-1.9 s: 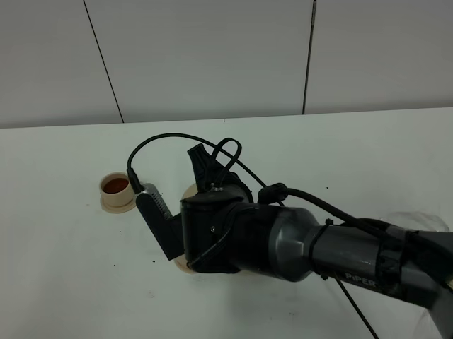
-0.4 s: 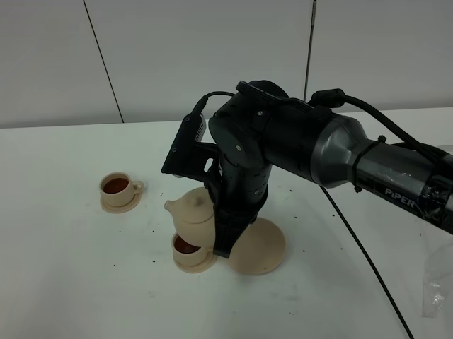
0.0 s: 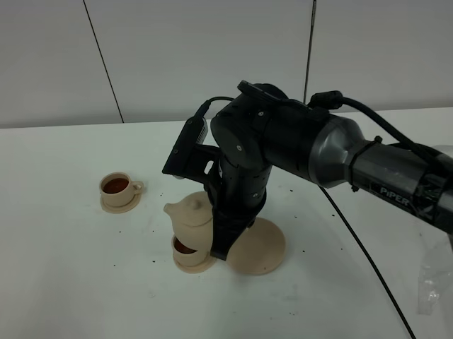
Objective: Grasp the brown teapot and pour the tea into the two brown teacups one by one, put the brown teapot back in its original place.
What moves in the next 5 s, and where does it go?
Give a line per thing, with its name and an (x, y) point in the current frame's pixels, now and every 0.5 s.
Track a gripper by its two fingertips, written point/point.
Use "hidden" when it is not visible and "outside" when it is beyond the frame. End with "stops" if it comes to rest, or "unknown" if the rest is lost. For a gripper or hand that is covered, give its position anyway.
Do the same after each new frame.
brown teapot: (199, 220) (208, 223) (219, 232) (227, 232) (231, 232) (228, 230) (226, 229) (237, 232) (247, 229) (250, 227) (251, 229)
black robot gripper: (227, 236)/(234, 230) (235, 238)/(242, 232) (248, 245)/(254, 239) (255, 246)/(261, 240) (258, 246)/(265, 240) (256, 245)/(262, 239) (254, 243)/(260, 238) (264, 247)/(270, 241) (273, 245)/(280, 239) stops

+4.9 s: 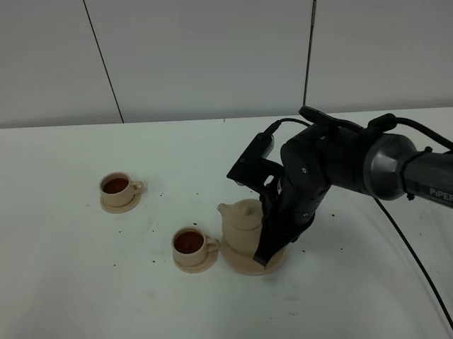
brown teapot: (251, 228) (253, 231) (254, 235) stops
black robot gripper: (276, 244)/(282, 239) (278, 248)/(285, 242) (280, 251)/(287, 246) (280, 254)/(290, 250) (277, 258)/(293, 254) (297, 236)/(324, 225) (360, 233)/(392, 222) (403, 221)/(425, 210) (436, 204)/(444, 193) outside outside

